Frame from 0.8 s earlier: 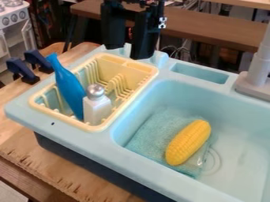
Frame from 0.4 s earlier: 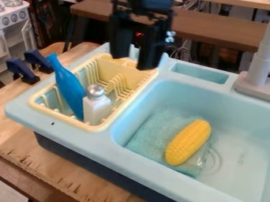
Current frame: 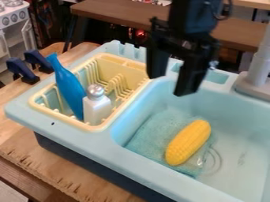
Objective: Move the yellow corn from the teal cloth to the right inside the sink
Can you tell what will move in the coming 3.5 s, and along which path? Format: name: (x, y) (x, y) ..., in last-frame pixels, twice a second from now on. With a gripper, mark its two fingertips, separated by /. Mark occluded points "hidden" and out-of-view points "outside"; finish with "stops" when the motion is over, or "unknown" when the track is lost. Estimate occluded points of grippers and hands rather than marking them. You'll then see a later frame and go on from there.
yellow corn: (188, 142) (188, 142) (188, 142) (188, 142) (188, 143) (191, 146) (212, 155) (233, 164)
black robot gripper: (157, 77)/(183, 94) (163, 93)/(188, 112) (168, 109)/(193, 130) (174, 126)/(199, 147) (176, 135)/(199, 154) (182, 143)/(203, 160) (200, 153)/(225, 169) (219, 164)/(247, 179)

